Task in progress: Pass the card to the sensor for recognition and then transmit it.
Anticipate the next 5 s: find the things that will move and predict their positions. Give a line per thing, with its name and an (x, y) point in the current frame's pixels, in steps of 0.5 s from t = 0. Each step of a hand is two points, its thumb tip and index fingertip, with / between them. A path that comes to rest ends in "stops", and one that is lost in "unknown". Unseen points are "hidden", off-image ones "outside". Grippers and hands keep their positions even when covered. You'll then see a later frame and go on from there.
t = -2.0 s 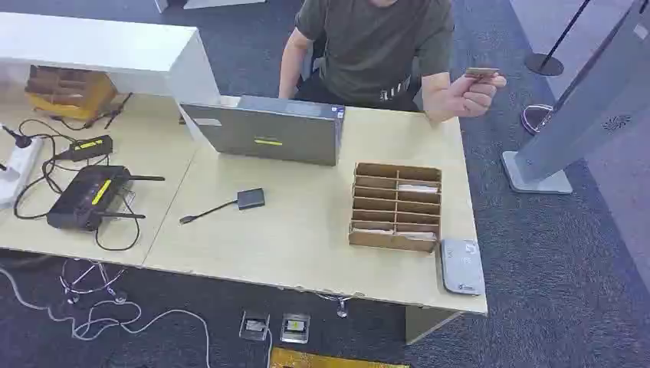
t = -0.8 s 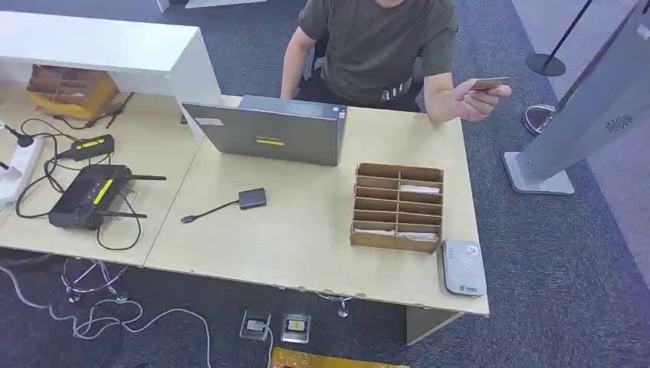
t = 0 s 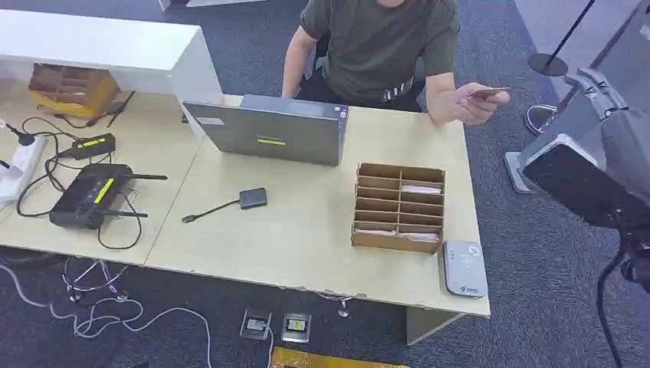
tan printed card: (491, 91) (495, 135) (502, 184) (506, 173) (513, 175) (513, 187) (498, 222) (477, 242) (470, 250) (463, 258) (454, 265)
human hand on the left: (482, 87)/(505, 98) (491, 131)/(499, 137) (501, 172)/(510, 172) (511, 168)/(518, 176) (490, 161)/(494, 169) (424, 153)/(433, 159) (412, 147)/(420, 153) (411, 146)/(419, 152) (409, 144)/(417, 151) (407, 142)/(414, 150) (405, 139)/(411, 148)
right robot hand: (557, 132)/(566, 77) (511, 166)/(512, 118) (505, 180)/(509, 120) (514, 180)/(521, 139) (520, 180)/(525, 165) (518, 191)/(523, 179) (504, 225)/(509, 212) (481, 245)/(485, 236) (474, 253)/(478, 242) (466, 261)/(471, 248) (457, 268)/(462, 254)

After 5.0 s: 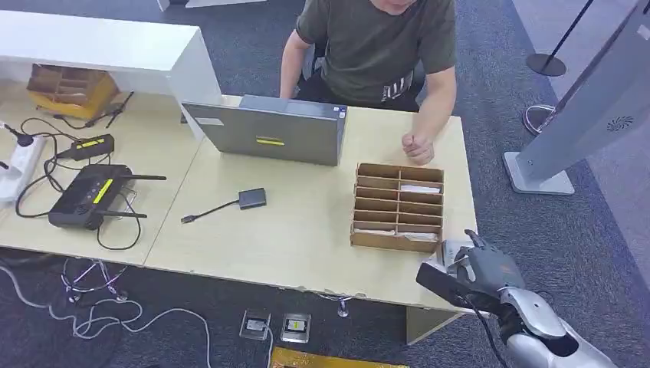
tan printed card: (454, 265) (453, 263) (462, 253) (495, 215) (510, 185) (489, 159) (451, 124) (433, 121) (402, 118) (382, 129) (373, 134)
human hand on the left: (405, 139)/(411, 148) (406, 140)/(411, 148) (405, 140)/(411, 148) (406, 140)/(411, 148) (407, 140)/(411, 148) (419, 131)/(422, 139) (431, 120)/(436, 129) (427, 114)/(432, 126) (412, 110)/(410, 120) (396, 121)/(394, 130) (374, 126)/(371, 136)
right robot hand: (457, 268)/(462, 254) (456, 266)/(461, 252) (465, 257)/(470, 243) (498, 219)/(503, 205) (515, 190)/(520, 174) (491, 163)/(498, 147) (457, 129)/(462, 113) (441, 126)/(446, 109) (442, 146)/(462, 101) (448, 162)/(470, 114) (448, 199)/(468, 147)

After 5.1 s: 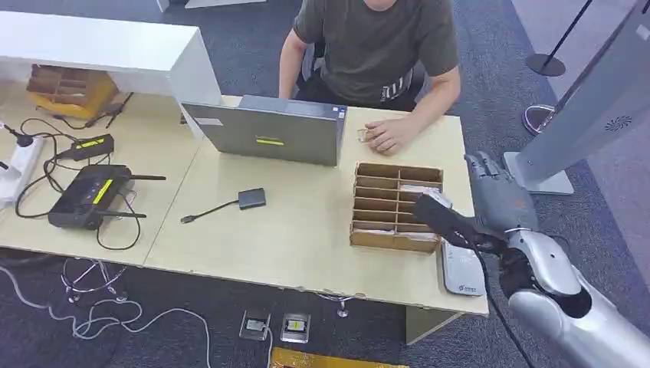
human hand on the left: (369, 126)/(366, 136) (368, 129)/(368, 137) (375, 134)/(368, 144) (375, 136)/(371, 147) (376, 137)/(372, 149) stops
right robot hand: (448, 209)/(466, 156) (430, 241)/(451, 178) (428, 245)/(449, 189) (431, 250)/(452, 199) (431, 249)/(453, 200) (426, 251)/(449, 201) (418, 253)/(442, 204) (412, 255)/(434, 205) (405, 257)/(425, 205) (401, 258)/(420, 206) (396, 260)/(412, 206)

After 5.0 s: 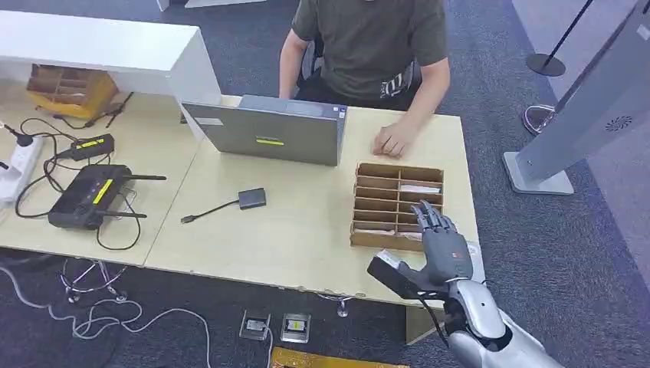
pale pink card: (417, 237) (417, 237) (417, 238) (416, 240) (415, 241) (416, 245) (416, 244) (428, 212) (439, 181) (460, 149) (462, 122)
human hand on the left: (378, 139)/(374, 151) (378, 139)/(374, 151) (378, 139)/(374, 151) (378, 139)/(374, 151) (378, 139)/(374, 151) (378, 139)/(374, 151) (378, 139)/(375, 151) (392, 121)/(393, 136) (406, 103)/(410, 120) (438, 115)/(450, 134) (454, 122)/(463, 129)
right robot hand: (396, 260)/(412, 206) (394, 257)/(410, 204) (399, 254)/(411, 215) (404, 252)/(412, 226) (408, 249)/(412, 237) (410, 252)/(414, 240) (412, 250)/(417, 237) (431, 215)/(429, 203) (449, 179)/(441, 170) (470, 147)/(468, 134) (467, 124)/(462, 113)

